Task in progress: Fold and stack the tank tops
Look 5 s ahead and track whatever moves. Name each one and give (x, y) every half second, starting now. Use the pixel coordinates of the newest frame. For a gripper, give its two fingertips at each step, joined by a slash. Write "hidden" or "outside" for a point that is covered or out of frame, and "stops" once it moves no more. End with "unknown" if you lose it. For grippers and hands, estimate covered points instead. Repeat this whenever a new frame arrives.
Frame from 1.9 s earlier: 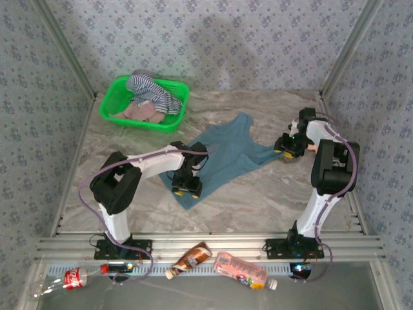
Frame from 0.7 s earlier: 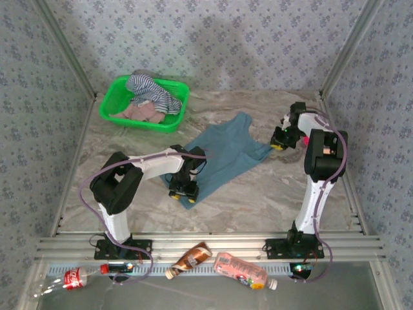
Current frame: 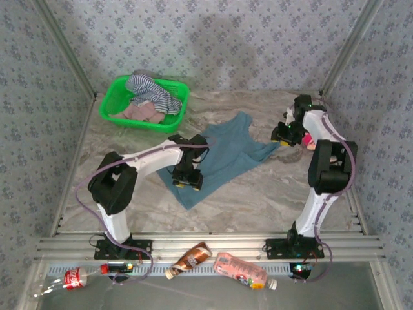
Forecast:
teal tank top: (216, 159) (216, 159) (221, 166) (226, 174) (227, 176) (226, 176) (226, 175) (227, 175) (228, 174) (231, 178) (232, 182)
robot's left gripper: (183, 186)/(196, 188) (185, 184)/(197, 186) (192, 195)/(203, 196) (173, 177)/(185, 176) (160, 168)/(171, 167) (162, 169)/(169, 168) (166, 167)/(167, 167) (168, 167)/(168, 167) (170, 167)/(170, 167) (178, 177)/(178, 177) (179, 190)/(179, 190)
robot's right gripper: (273, 141)/(281, 144) (233, 147)/(239, 149) (244, 166)/(250, 169) (239, 142)/(248, 144) (223, 133)/(233, 134) (224, 136)/(233, 137) (225, 143)/(228, 143) (226, 137)/(227, 137) (228, 135)/(230, 135) (234, 140)/(236, 140) (238, 154)/(240, 154)

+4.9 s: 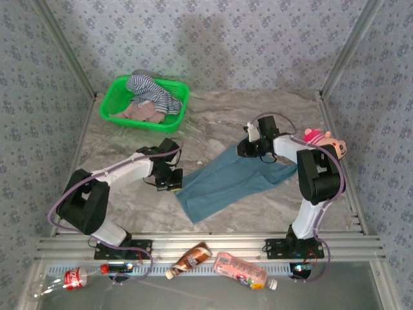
robot's left gripper: (179, 188)/(179, 188) (180, 194)/(180, 194) (179, 194)/(179, 194) (180, 195)/(185, 195) (180, 177)/(188, 175) (181, 179)/(190, 179) (179, 181)/(188, 182) (176, 188)/(185, 188) (174, 191)/(183, 191) stops
robot's right gripper: (237, 152)/(239, 152) (241, 162)/(243, 162) (244, 159)/(245, 159) (249, 163)/(250, 163) (251, 160)/(255, 160) (249, 136)/(256, 137) (254, 130)/(261, 132) (262, 134)/(269, 136) (265, 135)/(272, 136) (269, 136)/(275, 138) (270, 138)/(271, 138)

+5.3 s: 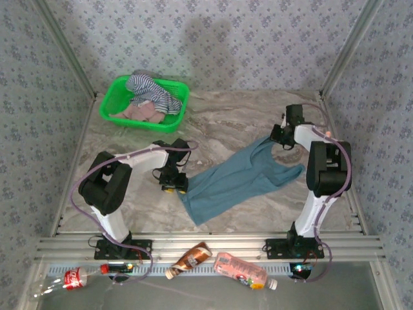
teal tank top: (237, 180) (237, 180) (237, 180) (237, 180) (237, 179) (237, 176) (236, 177) (235, 179) (230, 172) (228, 158) (228, 153)
robot's left gripper: (173, 192)/(182, 192) (173, 191)/(183, 192) (179, 175)/(188, 175) (183, 174)/(192, 174) (182, 181)/(190, 181) (181, 184)/(186, 184) (180, 188)/(187, 189) (196, 179)/(203, 179) (192, 192)/(199, 192) (197, 180)/(206, 179) (197, 197)/(208, 194)
robot's right gripper: (275, 138)/(275, 138) (277, 142)/(278, 143) (278, 146)/(281, 149) (271, 131)/(273, 133) (273, 142)/(274, 143) (265, 134)/(267, 135) (264, 126)/(269, 128) (256, 170)/(261, 173) (249, 161)/(255, 164) (235, 135)/(242, 136) (238, 156)/(247, 153)

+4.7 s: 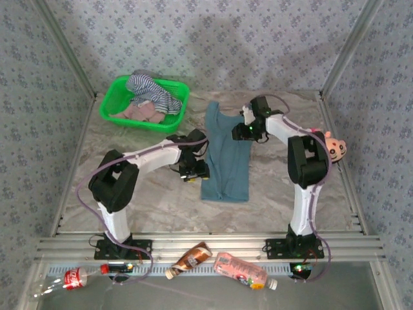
teal tank top: (228, 153) (228, 153) (228, 153) (230, 154) (230, 158) (232, 155) (230, 153) (229, 148) (231, 141) (232, 138) (232, 138)
robot's left gripper: (195, 180)/(205, 178) (198, 199)/(209, 196) (199, 199)/(207, 196) (201, 199)/(204, 197) (200, 196)/(201, 196) (195, 176)/(196, 176) (203, 153)/(204, 153) (209, 141)/(211, 140) (209, 136)/(213, 135) (208, 125)/(218, 122) (201, 140)/(213, 138)
robot's right gripper: (234, 137)/(243, 137) (236, 178)/(244, 170) (239, 205)/(243, 193) (237, 202)/(238, 197) (233, 207)/(234, 205) (229, 204)/(229, 203) (233, 177)/(234, 176) (237, 165)/(238, 164) (240, 155)/(242, 153) (245, 144)/(250, 140) (250, 140)/(258, 134)

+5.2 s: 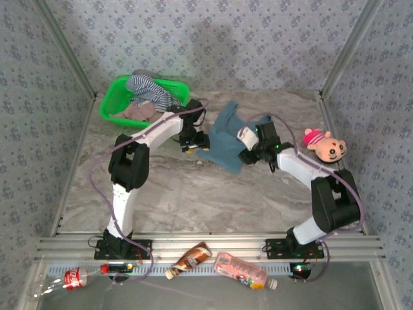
teal tank top: (232, 138) (232, 138) (229, 141) (224, 149) (218, 158) (214, 164) (211, 169) (208, 174) (211, 175) (217, 173) (217, 173)
robot's left gripper: (193, 151)/(206, 149) (194, 156)/(205, 152) (197, 155)/(205, 152) (200, 153)/(201, 153) (189, 161)/(189, 161) (171, 172)/(171, 172) (176, 165)/(176, 165) (192, 154)/(193, 154) (199, 145)/(204, 144) (195, 145)/(205, 143) (191, 158)/(202, 157)
robot's right gripper: (241, 154)/(250, 145) (229, 174)/(235, 162) (229, 170)/(232, 161) (229, 168)/(230, 166) (218, 181)/(219, 181) (198, 198)/(198, 197) (200, 192)/(200, 191) (214, 177)/(214, 177) (225, 172)/(226, 172) (236, 167)/(241, 165) (234, 172)/(244, 171)

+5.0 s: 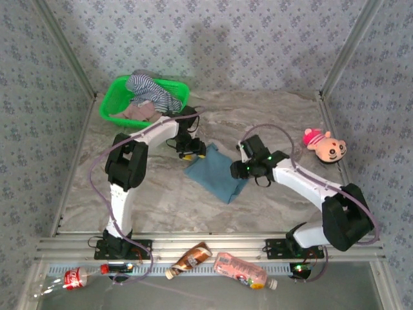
teal tank top: (217, 173) (218, 173) (230, 174) (232, 175) (238, 171) (244, 158) (253, 146) (264, 142) (268, 140) stops
robot's left gripper: (191, 158)/(202, 157) (194, 162)/(203, 161) (205, 168)/(212, 165) (197, 165)/(207, 161) (180, 150)/(191, 146) (166, 141)/(178, 137) (146, 121)/(158, 116) (143, 117)/(155, 113) (148, 104)/(160, 101) (155, 107)/(164, 105) (161, 103)/(161, 103)
robot's right gripper: (235, 171)/(244, 170) (241, 179)/(248, 179) (246, 166)/(257, 166) (234, 180)/(248, 179) (237, 177)/(252, 175) (248, 153)/(262, 153) (255, 141)/(268, 142) (267, 135)/(280, 137) (267, 126)/(280, 128) (252, 127)/(266, 127) (252, 128)/(267, 129)

